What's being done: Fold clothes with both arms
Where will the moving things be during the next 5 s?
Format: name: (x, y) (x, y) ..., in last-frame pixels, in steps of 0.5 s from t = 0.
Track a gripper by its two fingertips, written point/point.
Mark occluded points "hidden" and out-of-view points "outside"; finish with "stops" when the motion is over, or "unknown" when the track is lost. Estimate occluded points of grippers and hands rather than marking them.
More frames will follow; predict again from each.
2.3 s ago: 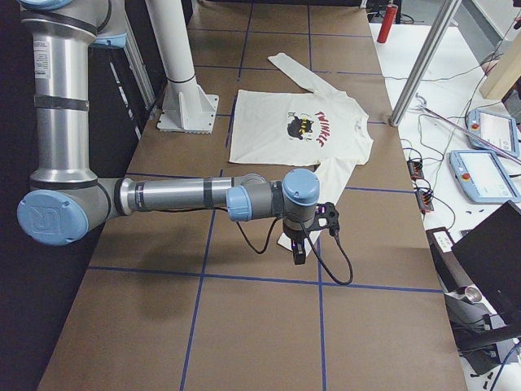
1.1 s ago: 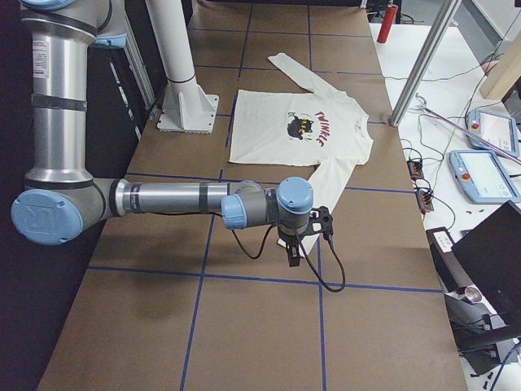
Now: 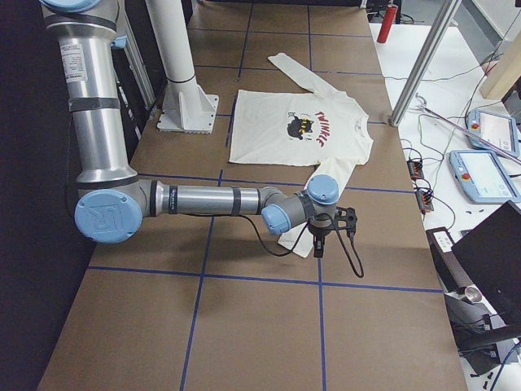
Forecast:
white long-sleeved shirt: (304, 134) (304, 134) (304, 134) (304, 134) (304, 134) (304, 133) (303, 129) (301, 124) stops
robot's left gripper: outside outside outside outside outside outside outside outside outside outside/(304, 1) (293, 23)/(291, 28)
robot's right gripper: (318, 234)/(318, 255) (310, 241)/(310, 259) (305, 244)/(305, 261) (303, 247)/(303, 262) (305, 249)/(305, 249) (316, 199)/(316, 200) (322, 120)/(322, 120) (312, 78)/(312, 78) (307, 74)/(307, 78) (307, 64)/(304, 78) (306, 74)/(301, 91)

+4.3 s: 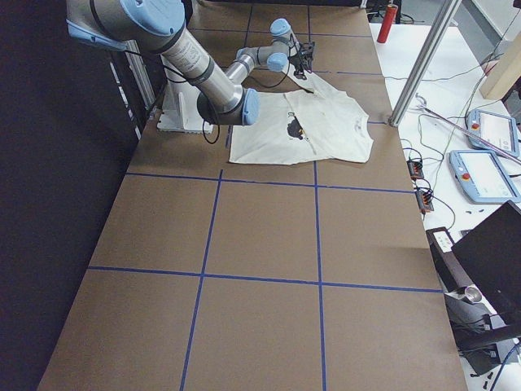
robot's left gripper: outside (301, 10)/(299, 15) (287, 31)/(285, 36) (284, 42)/(282, 48) (287, 45)/(286, 51) (288, 49)/(286, 54) (287, 50)/(285, 55) (285, 52)/(285, 56) (284, 54)/(284, 54) (281, 52)/(281, 52) (299, 59)/(299, 59)
robot's right gripper: (308, 71)/(306, 79) (306, 66)/(302, 83) (307, 82)/(301, 100) (305, 90)/(298, 108) (304, 92)/(298, 110) (304, 93)/(297, 111) (303, 93)/(297, 111) (303, 93)/(297, 111) (303, 91)/(296, 110) (304, 86)/(298, 105) (308, 101)/(303, 121)

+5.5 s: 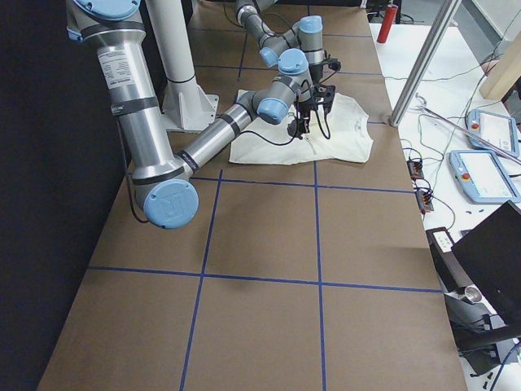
robot's left gripper: (317, 110)/(317, 111) (312, 132)/(312, 132) (313, 136)/(313, 136) (310, 140)/(311, 141) (310, 122)/(315, 126) (302, 82)/(303, 86) (301, 71)/(301, 74) stops
robot's right gripper: (314, 111)/(308, 131) (313, 115)/(308, 137) (310, 118)/(305, 139) (309, 119)/(303, 140) (296, 123)/(289, 144) (269, 132)/(260, 149) (247, 145)/(237, 158) (236, 154)/(226, 167) (234, 155)/(225, 166) (234, 156)/(226, 166) (232, 160)/(230, 163)

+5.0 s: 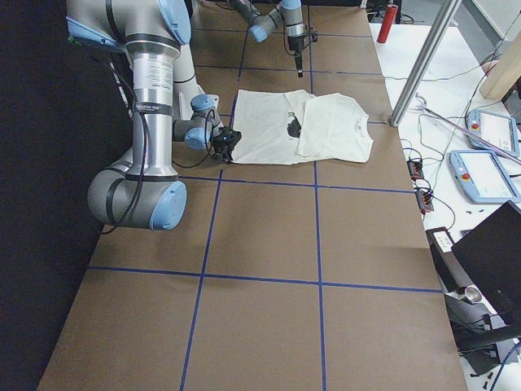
white long-sleeved shirt: (300, 128) (301, 127) (301, 127) (301, 127) (301, 127) (301, 127) (301, 127) (301, 127) (297, 125) (290, 122) (286, 121)
robot's left gripper: (302, 73)/(302, 77) (297, 75)/(299, 78) (269, 82)/(271, 87) (243, 89)/(246, 96) (235, 89)/(238, 95) (237, 88)/(240, 94) (240, 88)/(242, 94) (240, 90)/(242, 93) (241, 89)/(241, 89) (235, 78)/(235, 79) (229, 69)/(229, 69)
robot's right gripper: (232, 160)/(230, 163) (234, 157)/(234, 157) (236, 151)/(235, 151) (236, 150)/(235, 151) (235, 151)/(235, 151) (235, 151)/(235, 151) (235, 151)/(235, 151) (235, 151)/(235, 151) (235, 150)/(235, 151) (226, 143)/(226, 143) (213, 131)/(212, 132)

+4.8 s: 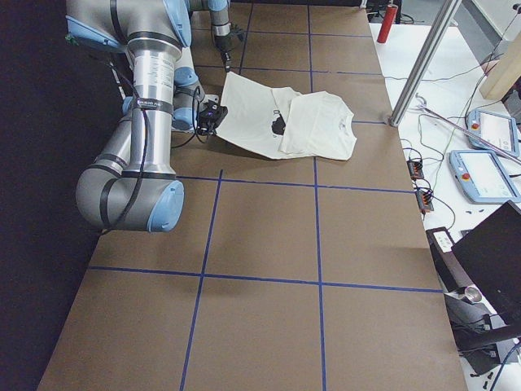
white long-sleeved shirt: (286, 121) (288, 121) (290, 121) (293, 121) (301, 122) (309, 124) stops
robot's left gripper: (229, 72)/(229, 72) (229, 64)/(229, 64) (242, 62)/(242, 62) (295, 65)/(295, 65) (325, 76)/(325, 76) (334, 84)/(335, 85) (336, 84)/(336, 85) (331, 76)/(334, 79) (328, 71)/(330, 73) stops
robot's right gripper: (216, 135)/(216, 135) (210, 127)/(210, 127) (223, 118)/(223, 119) (271, 125)/(271, 126) (310, 141)/(309, 141) (327, 152)/(327, 152) (329, 154)/(329, 154) (330, 143)/(326, 151) (306, 134)/(297, 150) (285, 144)/(276, 155) (279, 146)/(270, 155)

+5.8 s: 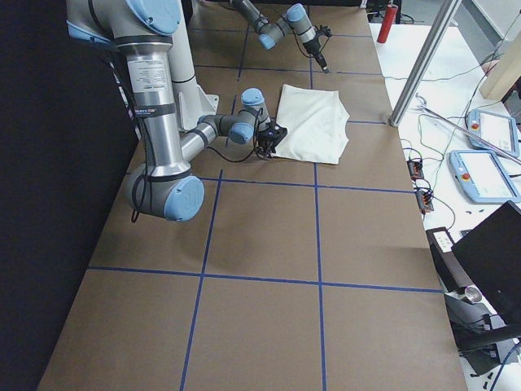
white long-sleeved shirt: (311, 125) (300, 127) (290, 129) (276, 132) (262, 136) (259, 137) (259, 137) (261, 136) (275, 130) (288, 124) (300, 119)
robot's left gripper: (327, 70)/(329, 72) (327, 70)/(329, 73) (326, 69)/(328, 71) (313, 71)/(315, 73) (286, 83)/(290, 84) (271, 92)/(275, 94) (272, 95)/(276, 98) (277, 95)/(278, 96) (304, 89)/(304, 89) (344, 91)/(344, 91) (331, 76)/(334, 78)
robot's right gripper: (275, 152)/(270, 157) (271, 146)/(271, 146) (238, 133)/(238, 133) (204, 124)/(201, 128) (232, 116)/(220, 131) (253, 121)/(241, 136) (255, 122)/(243, 138) (255, 124)/(243, 139) (255, 123)/(243, 138) (258, 120)/(246, 135) (259, 116)/(248, 131)

